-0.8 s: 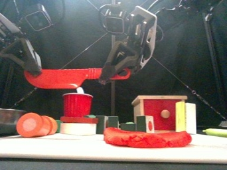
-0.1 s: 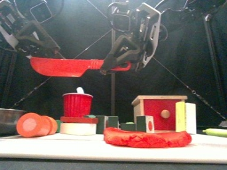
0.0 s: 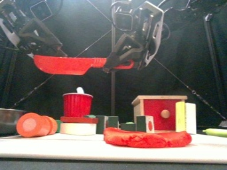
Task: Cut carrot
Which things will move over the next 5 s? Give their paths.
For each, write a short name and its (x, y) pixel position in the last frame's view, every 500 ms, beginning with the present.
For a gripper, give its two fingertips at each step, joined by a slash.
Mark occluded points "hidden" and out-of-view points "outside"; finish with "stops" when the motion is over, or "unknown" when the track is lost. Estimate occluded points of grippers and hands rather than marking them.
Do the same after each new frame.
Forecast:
red plastic knife: (79, 65) (96, 71) (102, 74) (95, 69) (90, 65) (89, 67) (88, 69) (87, 72) (86, 72) (85, 70) (85, 72)
left gripper: (61, 45)/(67, 56) (58, 41)/(64, 52) (55, 38)/(61, 49) (61, 38)/(65, 48) (74, 45)/(76, 52) (81, 54)/(83, 61) (90, 64)/(87, 65) (93, 69)/(91, 68) (92, 68)/(90, 67) stops
right gripper: (105, 71)/(108, 70) (118, 73)/(118, 71) (120, 72)/(119, 70) (111, 67)/(109, 65) (107, 65)/(106, 63) (106, 67)/(104, 65) (105, 69)/(104, 67) (106, 70)/(104, 68) (111, 68)/(109, 64) (116, 64)/(114, 59) (120, 63)/(118, 57)

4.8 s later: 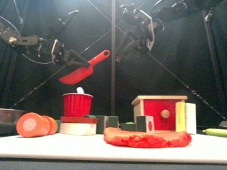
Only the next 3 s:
red plastic knife: (84, 70) (87, 76) (90, 85) (95, 103) (100, 120) hidden hidden
left gripper: (89, 65)/(88, 64) (92, 71)/(91, 70) (95, 76)/(93, 75) (95, 77)/(93, 78) (94, 77)/(93, 80) (89, 61)/(88, 64) (85, 59)/(84, 62)
right gripper: (118, 62)/(117, 56) (122, 65)/(120, 59) (125, 68)/(122, 62) (125, 68)/(123, 62) (125, 68)/(123, 62) (125, 69)/(123, 63) (124, 67)/(121, 61)

